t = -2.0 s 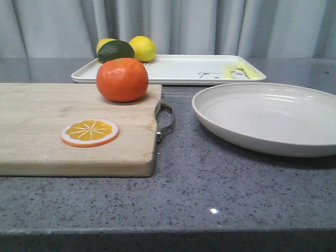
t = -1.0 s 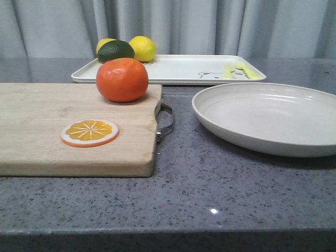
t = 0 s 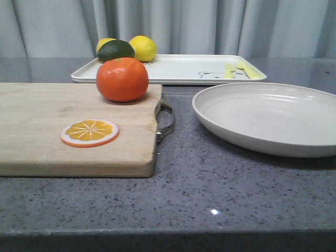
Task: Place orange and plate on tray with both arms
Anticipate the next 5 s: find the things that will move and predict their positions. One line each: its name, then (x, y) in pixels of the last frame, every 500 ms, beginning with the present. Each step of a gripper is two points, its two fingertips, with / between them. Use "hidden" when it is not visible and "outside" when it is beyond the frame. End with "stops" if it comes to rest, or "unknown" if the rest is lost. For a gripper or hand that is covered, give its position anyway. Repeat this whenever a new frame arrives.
whole orange: (122, 80) (122, 80) (122, 80) (122, 80) (122, 80) (122, 80) (122, 80) (139, 67) (172, 42) (232, 53) (261, 93)
robot's left gripper: outside outside outside outside outside (76, 23)/(118, 15) (103, 69)/(143, 59) (108, 79)/(139, 73) (145, 50)/(173, 36) (224, 61)/(261, 46) (244, 90)/(285, 79)

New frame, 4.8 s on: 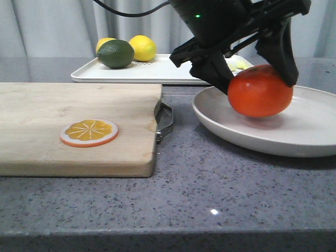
whole orange: (260, 91) (262, 97) (262, 99) (262, 99) (262, 99) (262, 99) (262, 99) (262, 99) (262, 99) (261, 99) (248, 67)
round white plate: (284, 119) (284, 119) (284, 119) (284, 119) (284, 119) (284, 119) (284, 119) (284, 119) (284, 119) (283, 119) (269, 86)
robot's left gripper: (245, 92)/(284, 81) (242, 96)/(285, 85) (241, 79)/(291, 63) (255, 16)/(267, 10) outside outside outside stops

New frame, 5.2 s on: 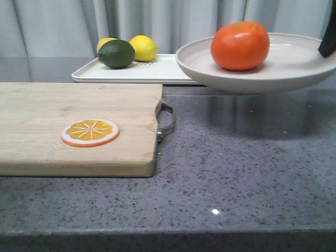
whole orange: (240, 46) (197, 29) (171, 42) (165, 47) (166, 52) (166, 57) stops
round white plate: (259, 63) (209, 41) (180, 52) (172, 57) (172, 61) (172, 65) stops
robot's right gripper: (325, 49)/(328, 50) (262, 33)/(264, 34) (225, 47)/(226, 47) (215, 58)/(216, 58) (214, 61)/(216, 62) (212, 56)/(220, 60) (236, 23)/(236, 23) outside outside outside outside

